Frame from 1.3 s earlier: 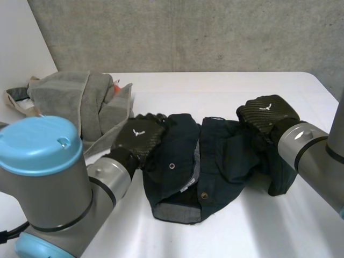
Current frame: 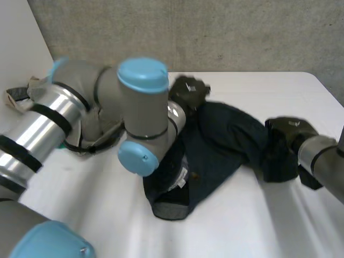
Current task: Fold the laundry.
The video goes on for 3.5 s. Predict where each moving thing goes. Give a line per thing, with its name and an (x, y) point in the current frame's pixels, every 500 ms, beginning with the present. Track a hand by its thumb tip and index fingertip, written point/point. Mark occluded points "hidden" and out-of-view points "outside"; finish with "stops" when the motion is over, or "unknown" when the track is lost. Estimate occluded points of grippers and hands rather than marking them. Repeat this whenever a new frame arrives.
dark navy shorts: (210, 152) (165, 109) (148, 108) (182, 161) (179, 160) (187, 114) (183, 83) (176, 59)
left robot hand: (200, 108)/(207, 96) outside outside (187, 176)/(210, 129) (177, 214)/(184, 197) (126, 92)/(135, 80) (114, 50)/(123, 38) (115, 38)/(122, 27)
right robot hand: (274, 145)/(267, 131) (269, 142)/(259, 108) (272, 142)/(258, 92) (263, 167)/(229, 126) (254, 160)/(234, 142) (292, 94)/(280, 80) (283, 66)/(272, 52) (259, 50)/(249, 37)

